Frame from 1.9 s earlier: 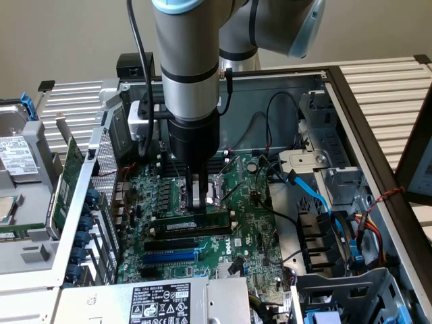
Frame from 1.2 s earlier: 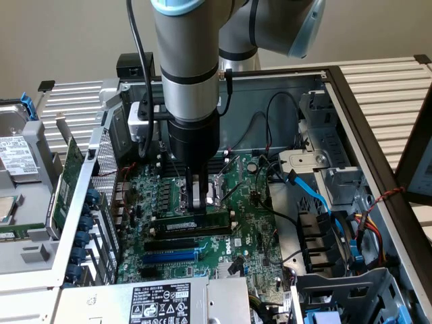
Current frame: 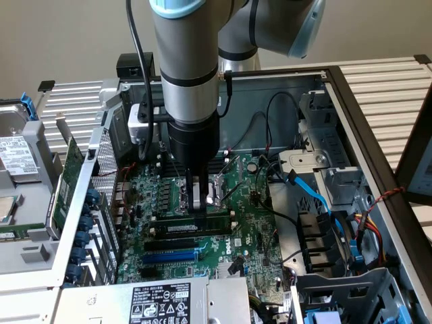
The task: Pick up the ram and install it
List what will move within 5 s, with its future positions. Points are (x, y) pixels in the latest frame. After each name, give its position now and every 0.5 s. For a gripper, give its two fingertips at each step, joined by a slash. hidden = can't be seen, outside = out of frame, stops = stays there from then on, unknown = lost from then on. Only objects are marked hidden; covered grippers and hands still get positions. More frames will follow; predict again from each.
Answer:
black two-finger gripper: (200, 226)/(200, 223) (200, 225)/(200, 219) (200, 224)/(199, 214) (199, 222)/(198, 210) (199, 221)/(198, 209) (198, 218)/(198, 210) (197, 216)/(197, 210) (196, 216)/(196, 210) stops

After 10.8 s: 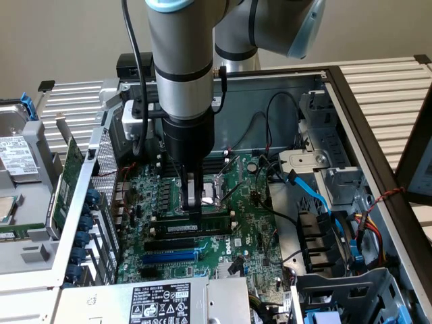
black two-finger gripper: (195, 222)/(195, 219) (195, 222)/(195, 219) (195, 223)/(195, 219) (195, 223)/(195, 219) (195, 224)/(195, 220) (195, 225)/(195, 221) (195, 221)/(195, 218) (195, 216)/(195, 212) (194, 211)/(194, 208) stops

